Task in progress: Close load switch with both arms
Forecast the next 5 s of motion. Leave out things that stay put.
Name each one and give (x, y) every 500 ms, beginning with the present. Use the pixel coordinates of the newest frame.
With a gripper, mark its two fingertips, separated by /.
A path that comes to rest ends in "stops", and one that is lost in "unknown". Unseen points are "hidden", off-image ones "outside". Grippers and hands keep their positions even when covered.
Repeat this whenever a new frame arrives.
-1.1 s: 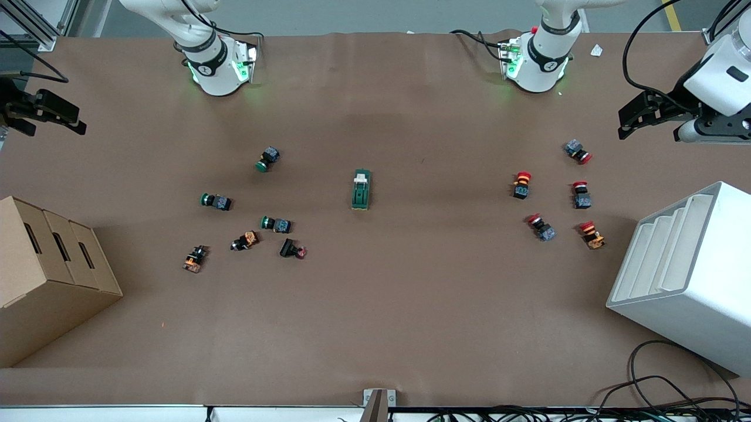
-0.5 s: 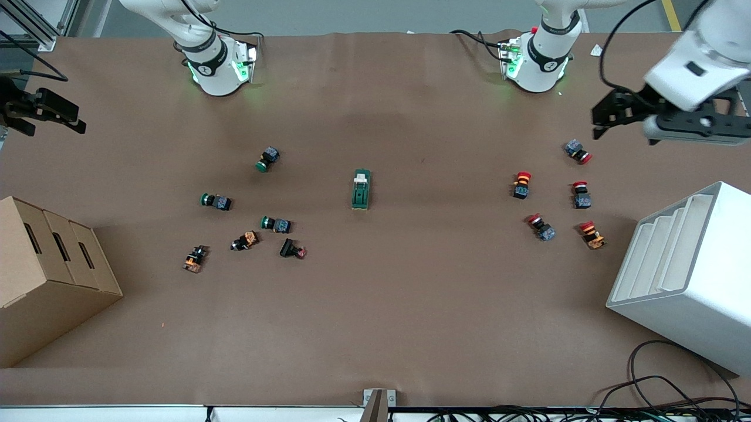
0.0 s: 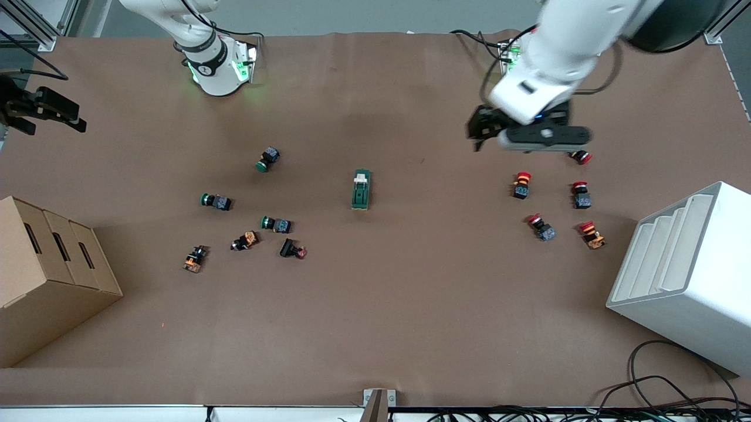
robot's left gripper: (477, 148)/(523, 149) (392, 165)/(430, 158) (350, 169)/(383, 162) (342, 171)/(372, 166) (350, 174)/(378, 173) stops
robot's right gripper: (36, 130)/(83, 128) (34, 130)/(81, 127) (61, 170)/(104, 168) (134, 180)/(171, 186) (241, 175)/(270, 192) (298, 175)/(322, 194) (337, 178)/(358, 196) (351, 173)/(371, 191) (359, 173)/(379, 190) (361, 174)/(380, 193) (361, 183)/(381, 203)

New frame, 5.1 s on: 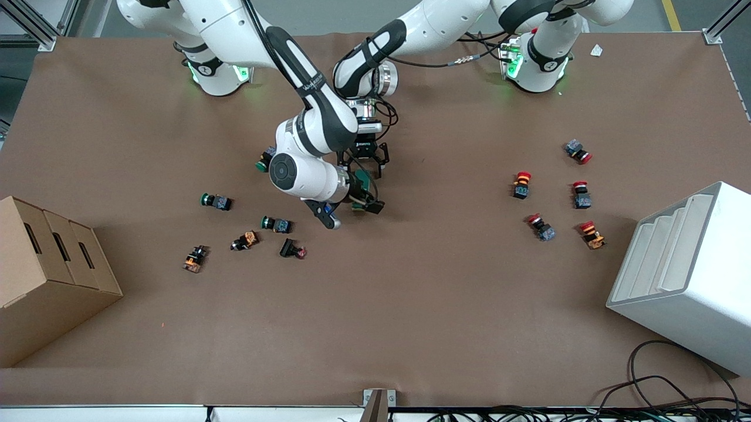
robot's left gripper: (351, 179)/(379, 178) (351, 180)/(380, 178) (351, 180)/(380, 178) (351, 180)/(380, 178) (351, 180)/(379, 178) (352, 181)/(380, 180) (352, 180)/(381, 176) (354, 163)/(388, 153) (441, 169)/(486, 156) (551, 183)/(602, 172) (621, 154)/(672, 148)
robot's right gripper: (362, 185)/(382, 204) (363, 189)/(383, 209) (353, 202)/(373, 221) (355, 208)/(374, 227) (356, 207)/(376, 226) (343, 214)/(365, 232) (247, 228)/(277, 236) (137, 221)/(176, 224) (63, 207)/(106, 206) (44, 200)/(89, 200) (63, 191)/(105, 190)

